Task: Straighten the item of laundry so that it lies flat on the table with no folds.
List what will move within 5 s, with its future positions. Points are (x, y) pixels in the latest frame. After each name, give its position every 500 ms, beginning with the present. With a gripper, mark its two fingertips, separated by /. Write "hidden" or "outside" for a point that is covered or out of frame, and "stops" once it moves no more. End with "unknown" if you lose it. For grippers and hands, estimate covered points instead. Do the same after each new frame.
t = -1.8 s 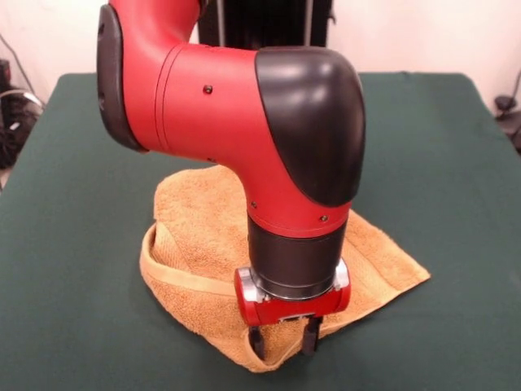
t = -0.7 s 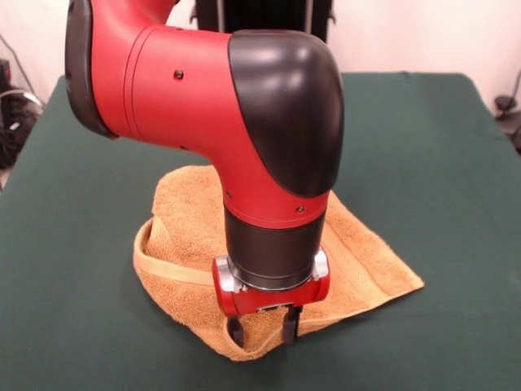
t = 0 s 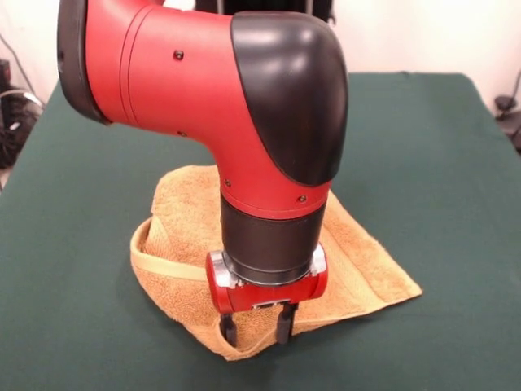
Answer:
orange towel: (260, 253) (259, 253) (258, 253) (257, 255) (258, 259) stops
gripper: (279, 346)/(239, 353) (278, 345)/(238, 352) (275, 345)/(234, 352) (269, 331)/(226, 337) (265, 282)/(215, 287) (260, 269)/(207, 274) (255, 271)/(203, 276) (215, 305)/(165, 309) (181, 336)/(136, 340) (186, 340)/(143, 344) (182, 338)/(137, 343)

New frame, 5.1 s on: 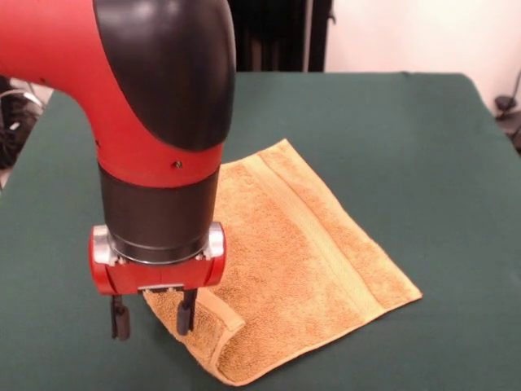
gripper: (179, 337)/(133, 341) (166, 323)/(114, 326) (163, 299)/(108, 302) (163, 297)/(108, 300) (173, 261)/(123, 263) (162, 245)/(114, 246) (152, 247)/(104, 249) (152, 267)/(104, 268) (170, 291)/(123, 293) (184, 312)/(140, 315) (191, 318)/(150, 322)

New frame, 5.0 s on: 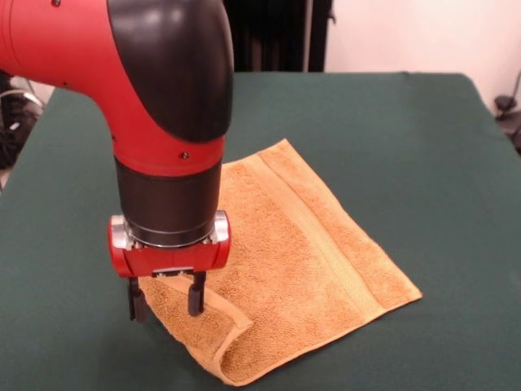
gripper: (192, 318)/(150, 322) (194, 319)/(153, 323) (196, 311)/(155, 315) (191, 286)/(145, 289) (182, 277)/(133, 279) (184, 277)/(136, 280) (211, 279)/(163, 283) (252, 282)/(207, 288) (249, 283)/(203, 288) (231, 290)/(186, 295) (239, 293)/(195, 298)

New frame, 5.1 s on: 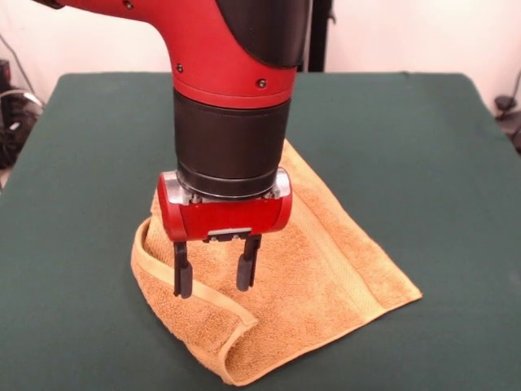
orange towel: (259, 263) (259, 263) (259, 263) (259, 263) (259, 263) (259, 263) (256, 264) (239, 271) (222, 277) stops
gripper: (241, 293)/(196, 298) (242, 299)/(198, 305) (250, 317)/(210, 322) (258, 320)/(220, 326) (259, 324)/(222, 330) (258, 325)/(221, 331) (235, 329)/(197, 334) (128, 331)/(89, 332) (112, 335)/(73, 336) stops

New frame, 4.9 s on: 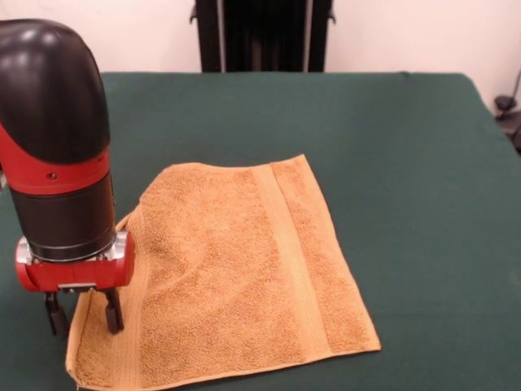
gripper: (112, 336)/(72, 339) (110, 329)/(70, 332) (109, 288)/(64, 292) (106, 248)/(57, 252) (91, 194)/(36, 196) (57, 162)/outside outside outside (55, 100)/outside (106, 82)/(53, 85) (123, 63)/(71, 66)

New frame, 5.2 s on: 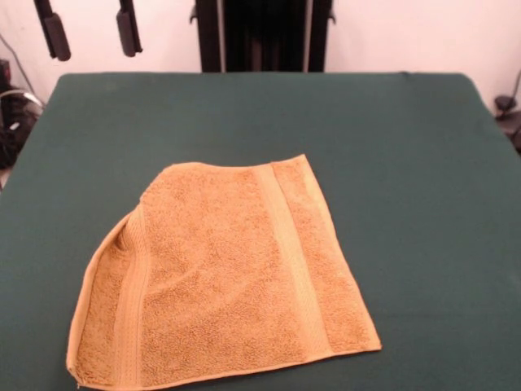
gripper: (131, 58)/(79, 61) (148, 51)/(97, 54) (157, 53)/(107, 57) (174, 41)/(126, 45) (195, 0)/(148, 4) outside (174, 16)/(127, 18) (162, 76)/(116, 76) (186, 120)/(144, 122) (230, 160)/(192, 163) (246, 212)/(209, 213)

